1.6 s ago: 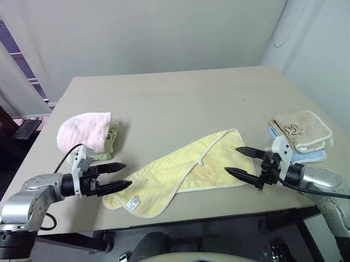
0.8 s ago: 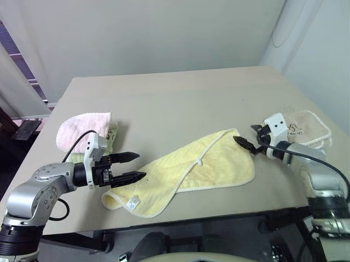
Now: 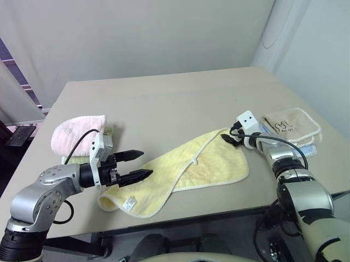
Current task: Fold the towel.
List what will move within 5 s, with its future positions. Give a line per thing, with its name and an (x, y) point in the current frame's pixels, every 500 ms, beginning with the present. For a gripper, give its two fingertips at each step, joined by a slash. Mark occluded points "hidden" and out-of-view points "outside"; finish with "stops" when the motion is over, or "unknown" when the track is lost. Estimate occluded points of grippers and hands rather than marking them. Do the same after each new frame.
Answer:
yellow towel: (179, 170) (179, 169) (178, 167) (175, 143) (191, 124) (193, 124) (196, 123) (200, 121) (206, 117) (208, 99) (201, 93)
left gripper: (144, 153)/(153, 171) (143, 154)/(152, 173) (141, 154)/(151, 174) (150, 163)/(155, 187) (174, 166)/(177, 192) (182, 164)/(187, 185) (183, 167)/(187, 178) (177, 162)/(178, 165) (164, 128)/(164, 130) (145, 78)/(145, 79) (131, 78)/(133, 79)
right gripper: (234, 125)/(220, 135) (229, 121)/(221, 127) (224, 117)/(221, 119) (223, 65)/(221, 67) (232, 51)/(230, 53) (232, 56)/(231, 58) (239, 58)/(238, 60) (248, 61)/(247, 63) (267, 70)/(265, 72) (284, 68)/(282, 70) (279, 74)/(277, 76)

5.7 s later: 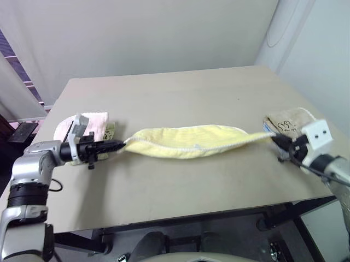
yellow towel: (192, 141) (193, 166) (192, 175) (189, 174) (192, 171) (193, 167) (191, 166) stops
left gripper: (125, 143)/(126, 145) (111, 170)/(112, 172) (100, 177)/(101, 179) (104, 165)/(105, 167) (117, 160)/(118, 161) (122, 152)/(123, 153) (119, 145)/(124, 149) (115, 144)/(125, 153) (128, 145)/(133, 160) (149, 149)/(153, 169) (157, 154)/(160, 175)
right gripper: (273, 136)/(272, 138) (285, 186)/(284, 188) (289, 202)/(287, 204) (273, 177)/(271, 179) (260, 154)/(258, 156) (256, 147)/(255, 149) (254, 144)/(247, 149) (252, 141)/(236, 151) (267, 156)/(259, 155) (270, 175)/(266, 166) (264, 180)/(257, 166)

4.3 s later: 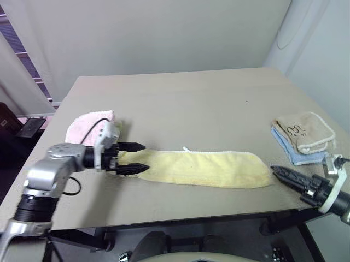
yellow towel: (190, 168) (189, 167) (189, 166) (197, 167) (224, 168) (213, 169) (197, 170) stops
left gripper: (146, 147)/(150, 167) (154, 152)/(157, 173) (159, 155)/(163, 177) (154, 155)/(158, 177) (144, 158)/(147, 179) (144, 156)/(148, 175) (147, 153)/(151, 172) (148, 152)/(152, 171) (183, 148)/(185, 159) (217, 152)/(218, 154) (214, 178)/(215, 180)
right gripper: (272, 172)/(270, 166) (266, 178)/(261, 166) (261, 180)/(254, 166) (268, 172)/(266, 169) (292, 170)/(290, 168) (259, 158)/(257, 157) (207, 176)/(205, 175) (211, 172)/(209, 171) (228, 156)/(222, 158) (236, 147)/(235, 146) (224, 160)/(223, 160)

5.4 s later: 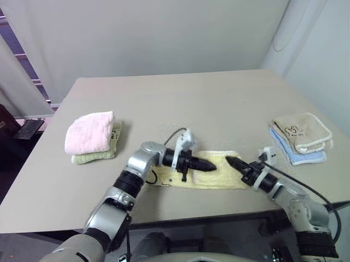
yellow towel: (197, 170) (197, 170) (197, 170) (197, 170) (197, 170) (197, 170) (201, 169) (211, 168) (217, 165) (220, 167) (219, 167)
left gripper: (215, 166)/(217, 169) (190, 158)/(192, 162) (161, 162)/(163, 164) (144, 176)/(149, 172) (144, 185)/(152, 177) (148, 178)/(152, 174) (157, 169)/(159, 169) (176, 161)/(178, 162) (220, 164)/(221, 165) (232, 181)/(234, 183) (236, 175)/(242, 188)
right gripper: (227, 157)/(225, 157) (225, 148)/(223, 147) (217, 145)/(214, 142) (214, 143)/(211, 140) (217, 141)/(214, 138) (219, 142)/(216, 139) (225, 145)/(223, 141) (241, 152)/(238, 148) (259, 157)/(257, 153) (265, 159)/(262, 156) (265, 156)/(262, 151)

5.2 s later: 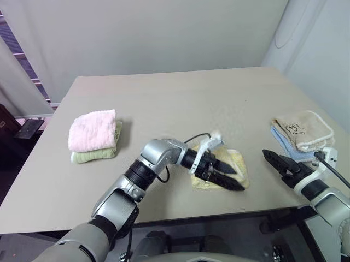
yellow towel: (219, 168) (219, 168) (218, 170) (218, 170) (219, 169) (216, 168) (210, 167) (208, 167) (232, 138) (283, 120) (314, 117)
left gripper: (237, 173)/(245, 189) (216, 140)/(219, 148) (209, 161)/(210, 164) (205, 173)/(206, 179) (195, 166)/(195, 182) (191, 157)/(192, 181) (188, 155)/(189, 179) (180, 155)/(181, 174) (174, 152)/(177, 171) (176, 151)/(179, 172) (179, 153)/(183, 174)
right gripper: (265, 154)/(262, 150) (249, 135)/(247, 132) (228, 157)/(226, 157) (226, 166)/(221, 169) (245, 162)/(235, 162) (249, 174)/(240, 168) (231, 170)/(222, 165) (220, 171)/(215, 168) (242, 145)/(238, 142) (289, 126)/(286, 123) (317, 121)/(315, 118)

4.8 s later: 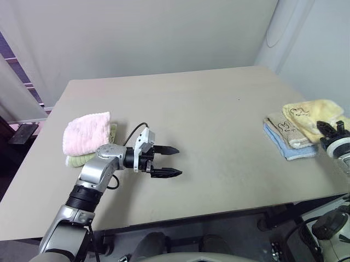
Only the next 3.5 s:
yellow towel: (316, 120) (311, 112) (301, 122) (301, 122) (303, 124) (304, 127) (298, 124) (300, 123)
left gripper: (179, 152)/(183, 172) (179, 154)/(183, 175) (179, 154)/(183, 175) (179, 155)/(183, 176) (179, 156)/(183, 177) (179, 158)/(183, 179) (178, 151)/(182, 170) (167, 141)/(168, 160)
right gripper: (319, 124)/(317, 121) (313, 117)/(312, 114) (300, 130)/(298, 128) (300, 131)/(299, 125) (300, 134)/(299, 125) (301, 138)/(300, 124) (306, 152)/(303, 143) (264, 135)/(252, 148)

